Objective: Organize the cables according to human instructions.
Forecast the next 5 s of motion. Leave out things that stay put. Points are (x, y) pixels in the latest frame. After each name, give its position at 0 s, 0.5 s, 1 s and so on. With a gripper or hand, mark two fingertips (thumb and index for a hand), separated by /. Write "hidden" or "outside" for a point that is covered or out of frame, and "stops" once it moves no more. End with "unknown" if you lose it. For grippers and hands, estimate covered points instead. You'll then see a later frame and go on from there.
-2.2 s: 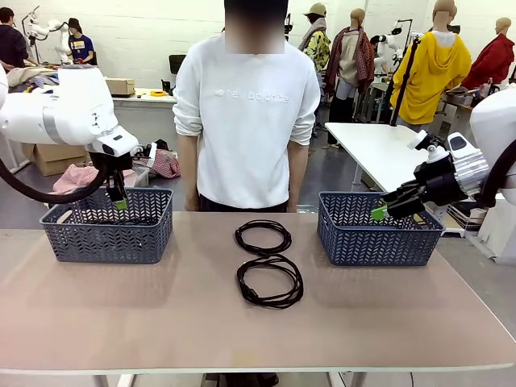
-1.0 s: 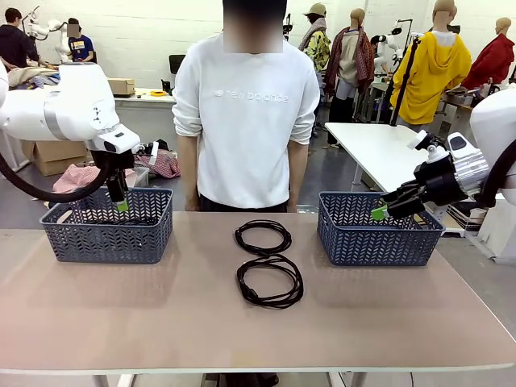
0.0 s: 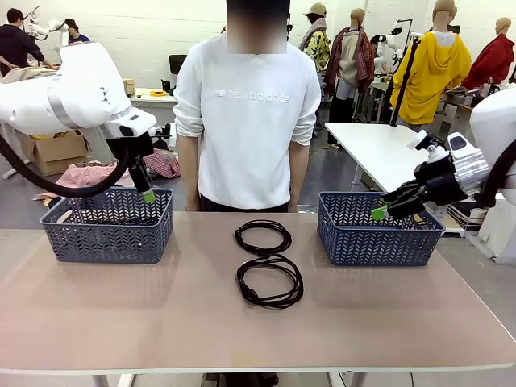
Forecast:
hand on the left: (197, 219)/(193, 229) (197, 219)/(193, 229) (198, 219)/(194, 229) (199, 219)/(195, 229) (157, 182)/(150, 194) (136, 175)/(129, 189) (131, 185)/(127, 202) stops
robot's left gripper: (149, 200)/(148, 183) (160, 217)/(159, 200) (165, 235)/(165, 216) (166, 235)/(166, 216) (166, 235)/(166, 216) (166, 235)/(166, 216) (166, 235)/(166, 216) (166, 235)/(166, 216) (180, 237)/(190, 214) (210, 252)/(234, 230) (220, 268)/(247, 248)

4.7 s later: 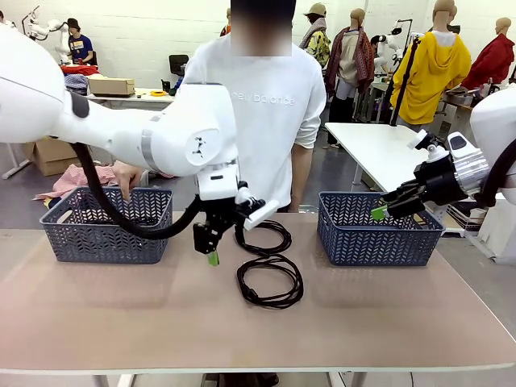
robot's left gripper: (216, 261)/(242, 240) (221, 268)/(248, 248) (221, 268)/(248, 248) (221, 271)/(250, 254) (229, 273)/(259, 260) (231, 281)/(262, 269) (231, 284)/(261, 274) (230, 285)/(260, 275) (234, 286)/(255, 279) (241, 285)/(247, 283) (243, 285)/(247, 283)

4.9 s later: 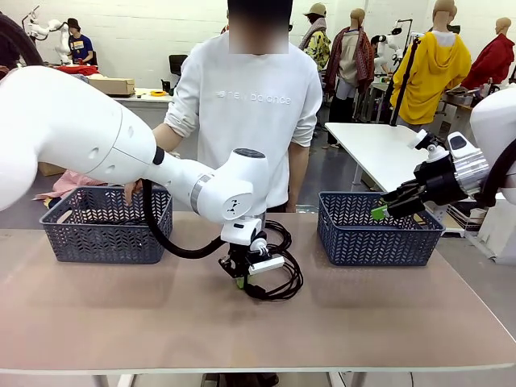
large coiled black cable: (272, 274) (277, 264) (256, 226) (235, 212) (214, 199) (200, 190) (184, 184) (157, 178) (140, 178) (133, 188) (130, 202)
hand on the left: (134, 191)/(130, 206) (149, 165)/(143, 177) (195, 214)/(191, 225) outside outside outside outside outside outside outside outside
robot's left gripper: (243, 285)/(246, 283) (246, 277)/(250, 276) (227, 241)/(231, 240) (186, 214)/(188, 212) (175, 208)/(178, 206) (178, 209)/(180, 207) (163, 204)/(165, 201) (135, 196)/(136, 193) (122, 196)/(124, 194) (118, 199)/(119, 196) (117, 204)/(122, 196)

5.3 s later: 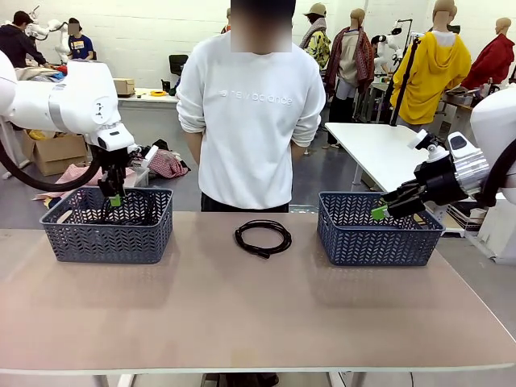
hand on the right: outside outside outside outside outside outside outside outside outside (295, 198)/(297, 208) (347, 178)/(354, 193)
robot's left gripper: (115, 205)/(122, 194) (111, 205)/(122, 188) (110, 205)/(121, 188) (111, 205)/(122, 189) (136, 204)/(143, 187) (149, 216)/(154, 198) (165, 234)/(169, 213) (171, 239)/(173, 217) stops

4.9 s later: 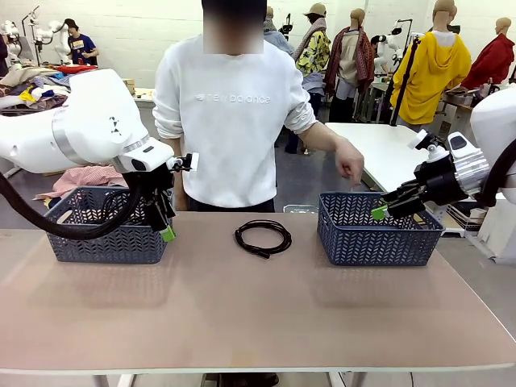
hand on the left: (185, 218)/(181, 227) (185, 218)/(181, 227) (188, 214)/(185, 223) (195, 205)/(194, 215) (197, 204)/(198, 214) (200, 203)/(201, 212) stops
hand on the right: (345, 176)/(352, 190) (353, 189)/(361, 205) (359, 198)/(369, 214) (364, 199)/(375, 214) stops
robot's right gripper: (383, 201)/(374, 215) (383, 201)/(374, 215) (383, 201)/(374, 215) (364, 201)/(355, 215) (323, 202)/(311, 216) (299, 201)/(285, 214) (297, 200)/(282, 214) (297, 200)/(283, 214) (283, 207)/(269, 220) (268, 216)/(254, 229) (259, 222)/(246, 237)

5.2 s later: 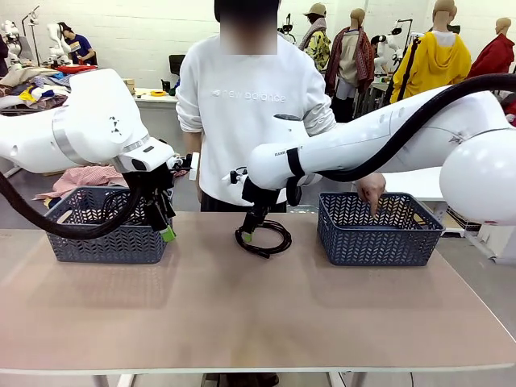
small coiled black cable: (263, 238) (263, 238) (263, 238) (263, 238) (263, 238) (264, 230) (264, 218) (264, 206) (280, 195) (305, 186) (325, 179)
robot's right gripper: (258, 227)/(245, 242) (253, 234)/(240, 250) (253, 238)/(241, 253) (253, 240)/(241, 255) (250, 244)/(242, 253) (247, 248)/(244, 252) (246, 248)/(244, 250) (254, 227)/(252, 230) (288, 210)/(289, 212) (330, 197)/(331, 199) (332, 196)/(334, 198)

